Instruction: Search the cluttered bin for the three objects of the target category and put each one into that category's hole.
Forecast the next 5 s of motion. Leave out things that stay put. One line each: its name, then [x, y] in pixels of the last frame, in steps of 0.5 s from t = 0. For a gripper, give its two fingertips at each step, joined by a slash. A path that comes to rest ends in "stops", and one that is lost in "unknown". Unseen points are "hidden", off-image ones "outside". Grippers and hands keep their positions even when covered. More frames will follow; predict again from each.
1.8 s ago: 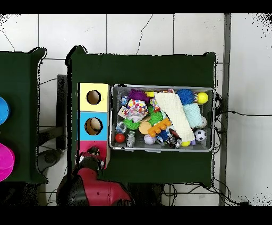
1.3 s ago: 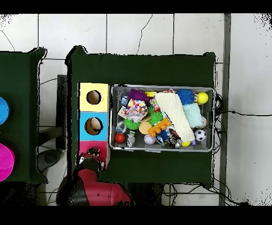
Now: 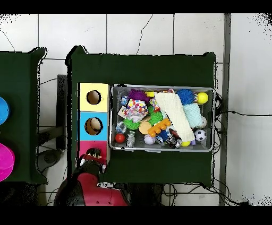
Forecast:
robot gripper: [92, 152]/[96, 152] [91, 155]/[95, 156] [94, 160]/[98, 161] [100, 163]/[103, 164] [101, 164]/[104, 165] [101, 165]/[104, 166] [101, 168]/[104, 170] [101, 163]/[105, 164] [96, 157]/[99, 158] [90, 157]/[94, 157] [88, 158]/[92, 159]

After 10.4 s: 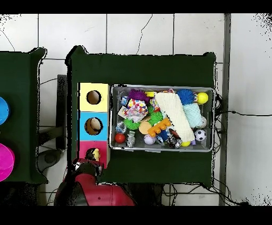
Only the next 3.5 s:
robot gripper: [89, 154]/[93, 155] [89, 155]/[93, 155] [91, 155]/[94, 156] [96, 157]/[100, 158] [99, 157]/[103, 159] [99, 157]/[103, 159] [101, 158]/[105, 159] [105, 157]/[108, 158]

